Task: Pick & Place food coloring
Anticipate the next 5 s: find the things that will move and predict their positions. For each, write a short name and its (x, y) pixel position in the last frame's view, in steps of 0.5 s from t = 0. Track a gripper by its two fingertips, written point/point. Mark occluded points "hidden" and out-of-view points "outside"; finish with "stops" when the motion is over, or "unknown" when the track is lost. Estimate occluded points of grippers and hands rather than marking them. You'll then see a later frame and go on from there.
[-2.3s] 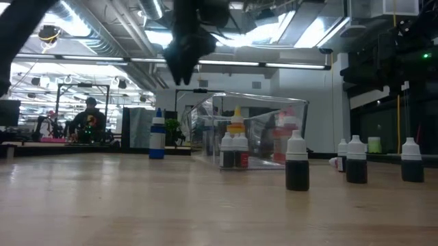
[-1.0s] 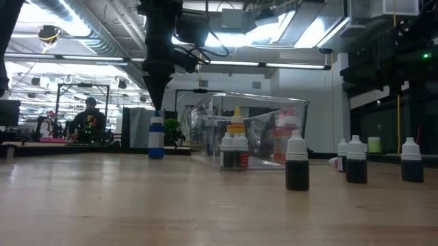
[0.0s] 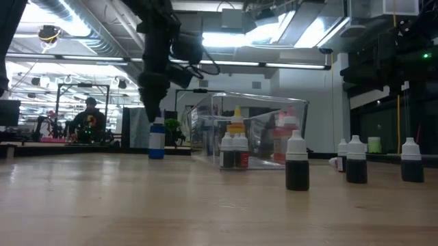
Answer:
blue food coloring bottle: (157, 135) (157, 135) (157, 135) (156, 135) (151, 131) (155, 98) (172, 81) (206, 79) (217, 107) (227, 135) (227, 135)
robot's left gripper: (153, 121)/(152, 122) (159, 127)/(158, 129) (160, 123)/(159, 125) (156, 124)/(155, 125) (152, 121)/(152, 122) (154, 89)/(154, 88) (171, 71)/(171, 69) (203, 71)/(203, 69) (218, 96)/(219, 95) (223, 117)/(225, 118) (222, 120)/(225, 121)

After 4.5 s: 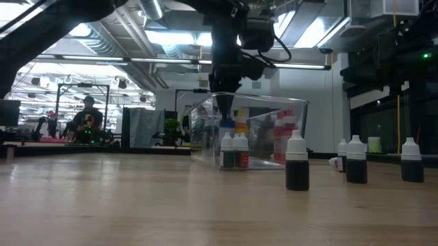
purple food coloring bottle: (209, 135) (209, 135) (209, 135) (209, 135) (209, 135) (209, 135) (209, 135) (208, 135) (207, 134) (203, 119) (194, 71)
robot's left gripper: (223, 117)/(225, 118) (222, 120)/(225, 121) (222, 95)/(224, 93) (212, 95)/(214, 94) (215, 109)/(226, 109) (210, 120)/(222, 121) (203, 127)/(213, 128) (205, 127)/(214, 128) (205, 127)/(209, 128) (200, 107)/(203, 107) (189, 59)/(192, 57)

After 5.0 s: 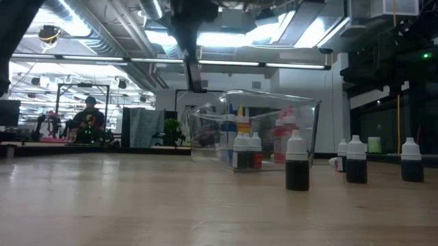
purple food coloring bottle: (194, 71) (203, 74) (207, 103) (206, 119) (206, 136) stops
robot's left gripper: (189, 59)/(192, 57) (201, 62)/(202, 59) (205, 87)/(208, 86) (205, 113)/(208, 112) (200, 118)/(202, 118) (213, 97)/(217, 94) (235, 61)/(235, 57) (258, 49)/(264, 45) (261, 50)/(271, 38) (223, 13)/(232, 1) (168, 16)/(172, 4)

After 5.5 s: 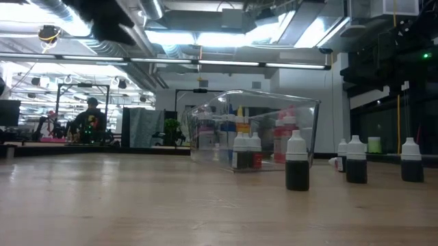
robot's left gripper: (135, 45)/(134, 28) (121, 79)/(126, 69) (122, 83)/(126, 73) (121, 77)/(125, 69) stops
robot's right gripper: (341, 76)/(345, 81) (341, 76)/(345, 81) (341, 76)/(345, 81) (341, 76)/(345, 81) (341, 76)/(345, 81) (340, 75)/(343, 80) (341, 54)/(341, 61) (331, 11)/(337, 27) (309, 18)/(325, 25) (318, 48)/(328, 62) (359, 73)/(352, 89)

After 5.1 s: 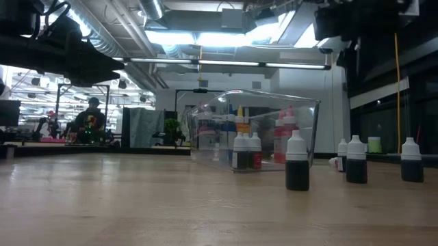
small dark white-capped bottle: (344, 156) (344, 156) (344, 156) (344, 156) (344, 156) (344, 156) (344, 144) (328, 119) (284, 99) (259, 100) (263, 128)
robot's right gripper: (362, 78)/(352, 94) (376, 118)/(356, 126) (350, 132)/(332, 136) (353, 143)/(333, 146) (354, 152)/(335, 154) (351, 153)/(340, 154) (345, 148)/(342, 148) (333, 102)/(330, 103) (272, 62)/(271, 63) (257, 97)/(255, 98) (263, 122)/(261, 122)

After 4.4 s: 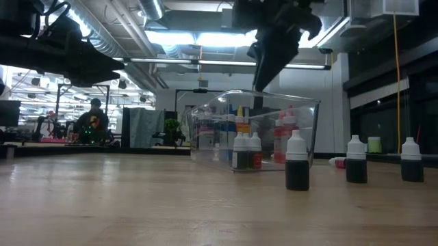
small dark white-capped bottle: (258, 94) (262, 124) (267, 144) (266, 150) stops
robot's right gripper: (257, 91)/(256, 92) (261, 117)/(259, 118) (266, 139)/(263, 139) (266, 140)/(260, 140) (271, 135)/(265, 136) (284, 70)/(278, 75) (345, 80)/(337, 88) (385, 111)/(378, 119) (392, 128)/(387, 135) (408, 149)/(402, 152) (415, 152)/(409, 156)

